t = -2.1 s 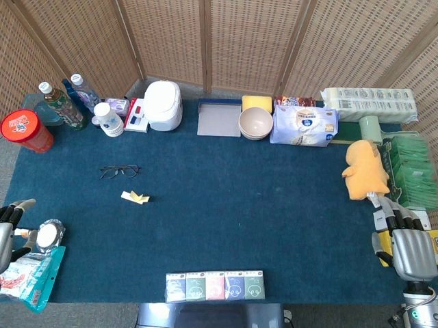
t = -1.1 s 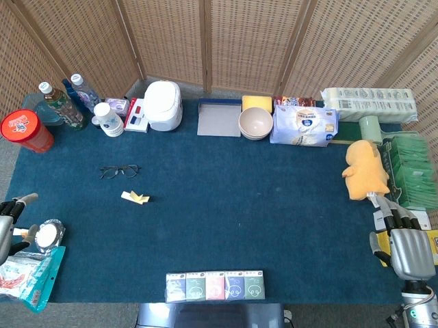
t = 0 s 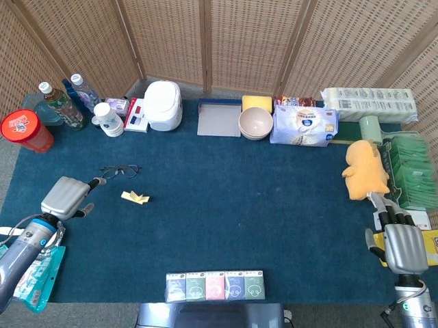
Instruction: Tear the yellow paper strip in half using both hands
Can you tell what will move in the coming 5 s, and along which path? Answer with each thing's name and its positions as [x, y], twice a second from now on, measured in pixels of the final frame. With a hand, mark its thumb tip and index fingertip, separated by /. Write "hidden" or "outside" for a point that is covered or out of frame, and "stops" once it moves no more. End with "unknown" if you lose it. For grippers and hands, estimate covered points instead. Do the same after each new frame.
yellow paper strip: [133, 197] [133, 197] [133, 197] [133, 197] [133, 197] [133, 198] [134, 198] [139, 197] [146, 197] [161, 197] [168, 198]
yellow paper strip: [140, 197] [140, 197] [140, 197] [140, 197] [140, 197] [140, 198] [141, 198] [146, 199] [154, 202] [169, 204] [177, 206]
left hand: [92, 204]/[105, 181] [98, 200]/[106, 183] [111, 200]/[117, 183] [120, 200]/[126, 185] [125, 200]/[129, 188] [126, 200]/[130, 190] [127, 199]/[129, 192] [132, 197]/[134, 190] [139, 197]/[143, 190] [154, 197]/[158, 190] [161, 197]/[166, 191]
right hand: [368, 230]/[373, 194] [369, 229]/[374, 194] [371, 229]/[377, 194] [377, 232]/[385, 196] [380, 232]/[388, 197] [379, 232]/[387, 197] [379, 232]/[387, 196] [357, 228]/[364, 192] [320, 222]/[323, 185] [264, 228]/[258, 191] [235, 229]/[227, 195]

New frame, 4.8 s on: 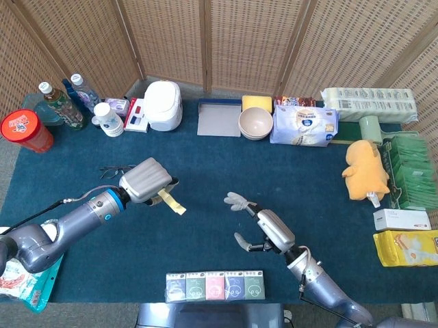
yellow paper strip: [168, 199] [166, 197] [174, 201] [181, 207] [185, 208] [187, 209] [187, 210] [188, 210] [186, 207] stops
yellow paper strip: [177, 206] [177, 206] [184, 210] [190, 215] [194, 216] stops
left hand: [162, 197]/[166, 191] [160, 197]/[165, 190] [168, 201]/[172, 194] [175, 206]/[179, 200] [179, 207]/[184, 200] [181, 208]/[186, 202] [181, 209]/[186, 203] [182, 209]/[187, 202] [180, 206]/[185, 199] stops
right hand: [236, 234]/[225, 200] [233, 221]/[229, 187] [219, 225]/[213, 198] [209, 227]/[202, 202] [202, 229]/[193, 204] [199, 230]/[191, 205] [200, 229]/[191, 203] [198, 230]/[189, 205] [199, 230]/[191, 207] [199, 231]/[190, 210] [198, 225]/[191, 213]

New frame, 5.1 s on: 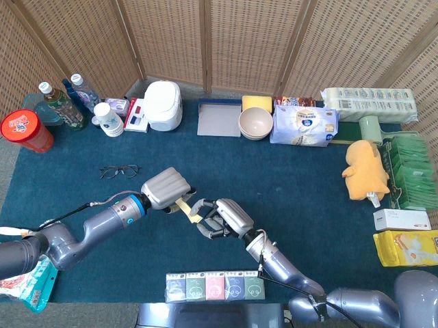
yellow paper strip: [185, 208] [185, 208] [187, 210] [188, 212] [187, 214] [186, 215] [182, 213] [174, 208] [173, 200] [177, 197] [177, 197]
yellow paper strip: [195, 218] [196, 218] [196, 218] [196, 219] [196, 219] [196, 219] [198, 220] [205, 220] [224, 208] [240, 223] [240, 223]
left hand: [179, 207]/[183, 200] [179, 208]/[184, 201] [181, 209]/[186, 202] [181, 211]/[187, 204] [182, 213]/[187, 206] [181, 214]/[185, 207] [175, 211]/[180, 204] [167, 206]/[172, 199] [166, 197]/[170, 191] [174, 195]/[190, 180] [164, 191]/[181, 167]
right hand: [198, 224]/[192, 214] [196, 222]/[192, 214] [195, 221]/[192, 215] [195, 221]/[193, 217] [195, 220]/[194, 217] [195, 219]/[194, 216] [198, 219]/[197, 215] [205, 217]/[203, 213] [225, 212]/[218, 198] [246, 202]/[239, 182] [259, 196]/[253, 173]

